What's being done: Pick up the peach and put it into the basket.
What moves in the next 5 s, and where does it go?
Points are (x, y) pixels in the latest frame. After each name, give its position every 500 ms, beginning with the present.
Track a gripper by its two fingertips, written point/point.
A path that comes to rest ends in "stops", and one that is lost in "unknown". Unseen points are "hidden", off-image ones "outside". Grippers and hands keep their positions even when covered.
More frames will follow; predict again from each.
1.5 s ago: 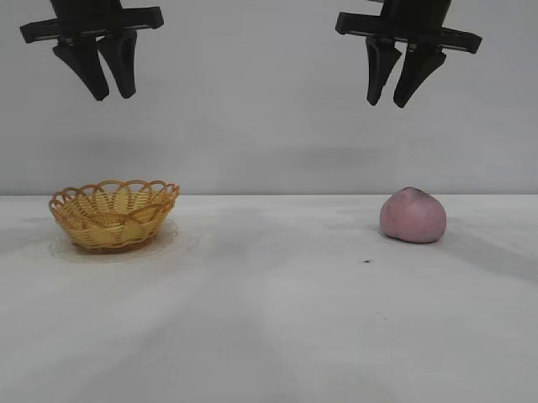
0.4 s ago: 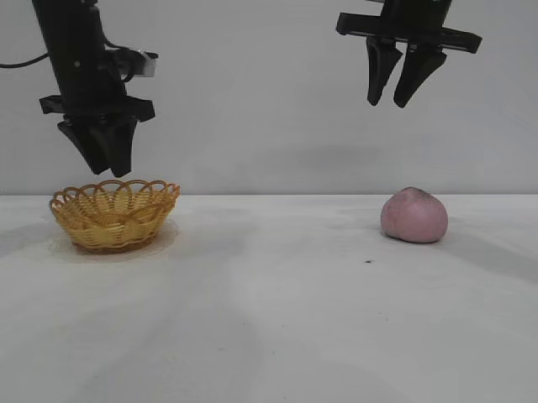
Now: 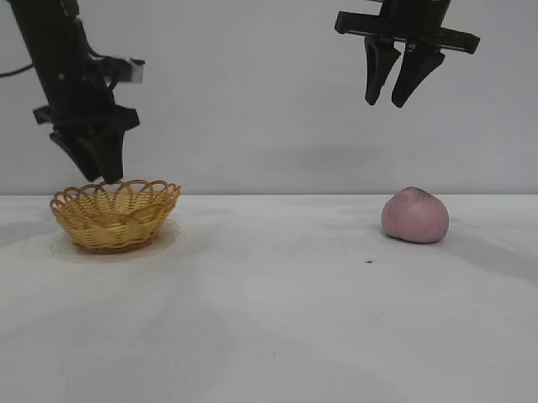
yellow woven basket: (114, 216) (152, 207) (190, 198) (202, 211) (201, 238) stops
robot's left gripper: (109, 186)/(120, 188) (138, 200)/(138, 200) (154, 161)/(154, 161) (140, 228)/(140, 228) (129, 263)/(155, 244) (97, 235)/(138, 211) outside/(31, 119) (100, 109)/(127, 96) outside outside outside
robot's right gripper: (369, 110)/(388, 113) (369, 110)/(388, 113) (371, 111)/(390, 113) (368, 110)/(387, 113) (367, 110)/(386, 113) (364, 109)/(383, 112) (361, 109)/(380, 113) (362, 111)/(381, 115) (360, 112)/(380, 116) (352, 112)/(372, 116) (344, 112)/(363, 116)

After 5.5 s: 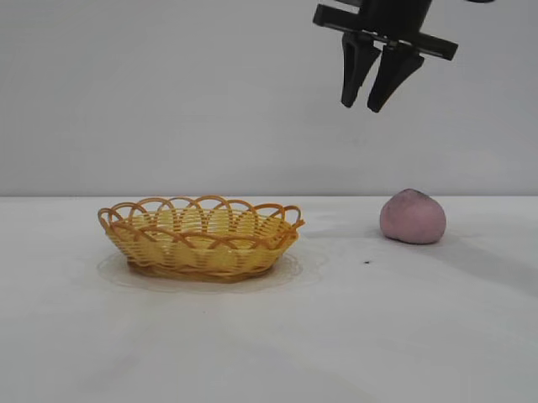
pink peach: (413, 217) (413, 217) (405, 212) (307, 154) (201, 163) (201, 221) (184, 225) stops
robot's right gripper: (345, 113)/(364, 118) (366, 122)/(386, 125) (397, 209)/(412, 209) (317, 140)/(317, 140) (195, 152)/(195, 152) (181, 212)/(212, 214) (326, 142)/(358, 141) (456, 143)/(491, 142) outside outside outside

